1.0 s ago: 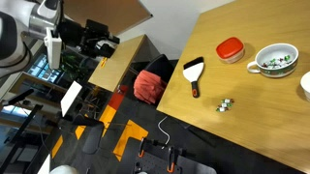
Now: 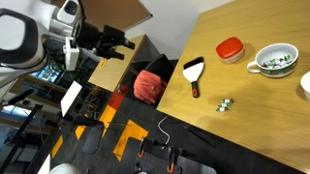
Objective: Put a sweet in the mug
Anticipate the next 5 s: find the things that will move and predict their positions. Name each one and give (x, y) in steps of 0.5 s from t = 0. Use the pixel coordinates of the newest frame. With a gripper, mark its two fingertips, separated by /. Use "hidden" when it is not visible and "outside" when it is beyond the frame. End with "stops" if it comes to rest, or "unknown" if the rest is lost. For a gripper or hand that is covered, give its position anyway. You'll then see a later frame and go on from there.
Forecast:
gripper: (135, 46)/(125, 57) (172, 59)/(159, 63) (200, 83)/(185, 79) (201, 84)/(186, 79) (206, 90)/(190, 83) (216, 100)/(200, 93) (231, 106)/(213, 97) (239, 107)/(222, 97) (241, 108)/(226, 95) (238, 104)/(230, 96) (234, 101)/(229, 96)

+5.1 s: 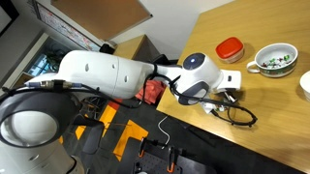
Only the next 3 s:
wrapped sweet: (227, 101) (228, 101) (234, 89) (249, 68) (258, 60) (268, 61) (277, 61)
gripper: (234, 101)/(229, 96) (231, 98)/(231, 97) (238, 85)/(238, 85) (256, 58)/(256, 58) (264, 54)/(264, 54) (270, 53)/(270, 53) (282, 49)/(280, 48)

